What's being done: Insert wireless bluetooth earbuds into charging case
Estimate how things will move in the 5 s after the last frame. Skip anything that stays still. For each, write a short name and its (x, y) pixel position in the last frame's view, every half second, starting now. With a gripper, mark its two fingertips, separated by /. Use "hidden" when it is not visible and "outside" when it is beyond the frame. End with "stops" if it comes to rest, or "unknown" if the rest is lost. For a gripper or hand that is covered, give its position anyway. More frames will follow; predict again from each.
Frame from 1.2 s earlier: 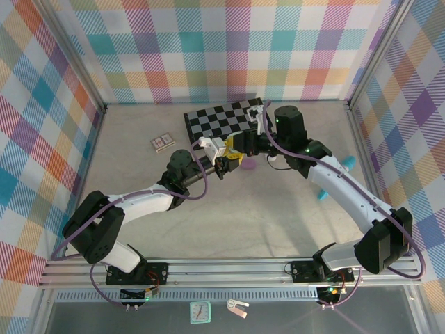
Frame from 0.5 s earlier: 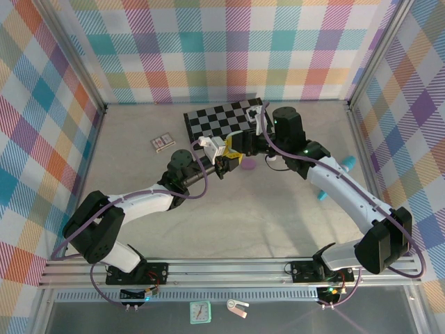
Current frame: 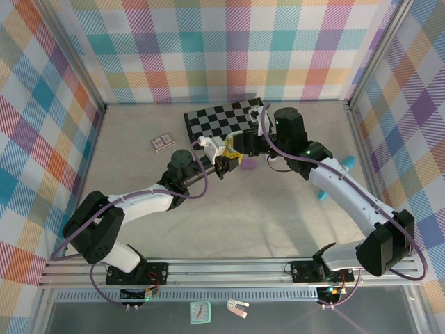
robot's right gripper: (233, 137)/(239, 136) (234, 138)/(240, 136) (232, 141)/(238, 138) (233, 140)/(237, 138) (234, 138)/(239, 137) (234, 138)/(240, 136) (241, 140)/(250, 136) (238, 132)/(253, 128) (243, 135)/(255, 134) (238, 136)/(241, 142) (238, 137)/(238, 140)

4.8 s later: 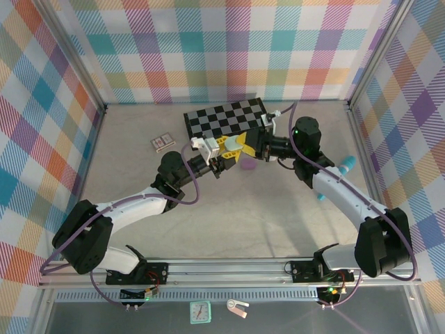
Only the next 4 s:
mint green earbud charging case: (234, 143) (242, 155) (251, 167) (256, 176) (259, 185) (260, 188) stops
robot's left gripper: (234, 141)/(240, 149) (229, 139)/(242, 161) (222, 163)/(233, 188) (222, 175)/(230, 200) (221, 175)/(229, 200) (174, 155)/(196, 167) (147, 165)/(171, 168) (146, 164)/(169, 165) (145, 162)/(168, 163)
robot's right gripper: (238, 137)/(238, 141) (241, 137)/(242, 140) (257, 157)/(260, 160) (258, 176)/(262, 179) (259, 180)/(266, 184) (273, 157)/(296, 161) (292, 166)/(316, 164) (298, 159)/(321, 160) (298, 159)/(321, 159)

